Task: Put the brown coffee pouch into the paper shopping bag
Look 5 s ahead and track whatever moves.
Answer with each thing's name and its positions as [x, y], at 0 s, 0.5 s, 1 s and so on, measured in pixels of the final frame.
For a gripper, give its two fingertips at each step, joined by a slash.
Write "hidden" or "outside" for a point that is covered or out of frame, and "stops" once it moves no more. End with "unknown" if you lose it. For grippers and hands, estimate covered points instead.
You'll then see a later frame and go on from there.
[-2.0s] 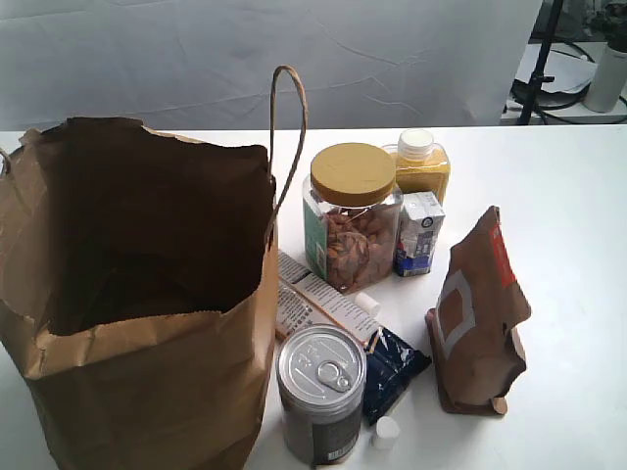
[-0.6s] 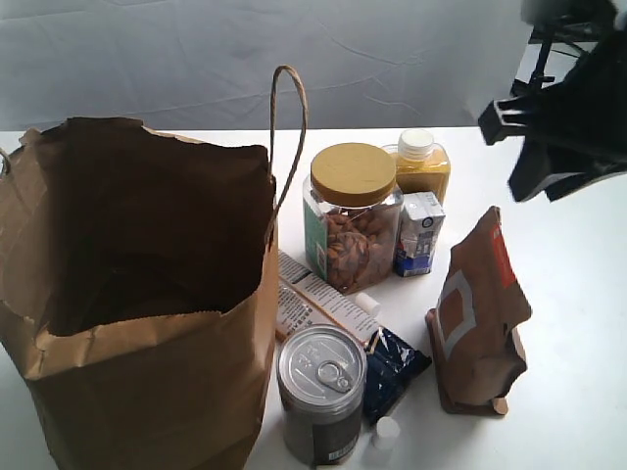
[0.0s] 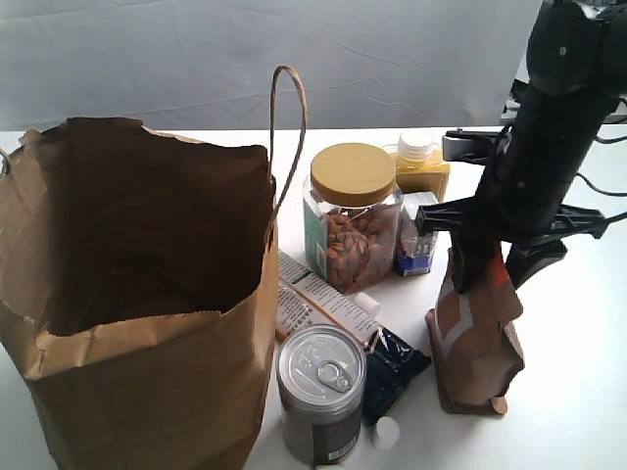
brown coffee pouch: [477, 324] [487, 335] [544, 149] [417, 28] [186, 69] [152, 137] [157, 166] [135, 278] stops
robot's right gripper: [455, 287]/[505, 288] [467, 297]/[501, 297] [533, 122]/[571, 121] outside outside [124, 117]/[163, 102] [114, 135]/[171, 113] outside outside outside outside

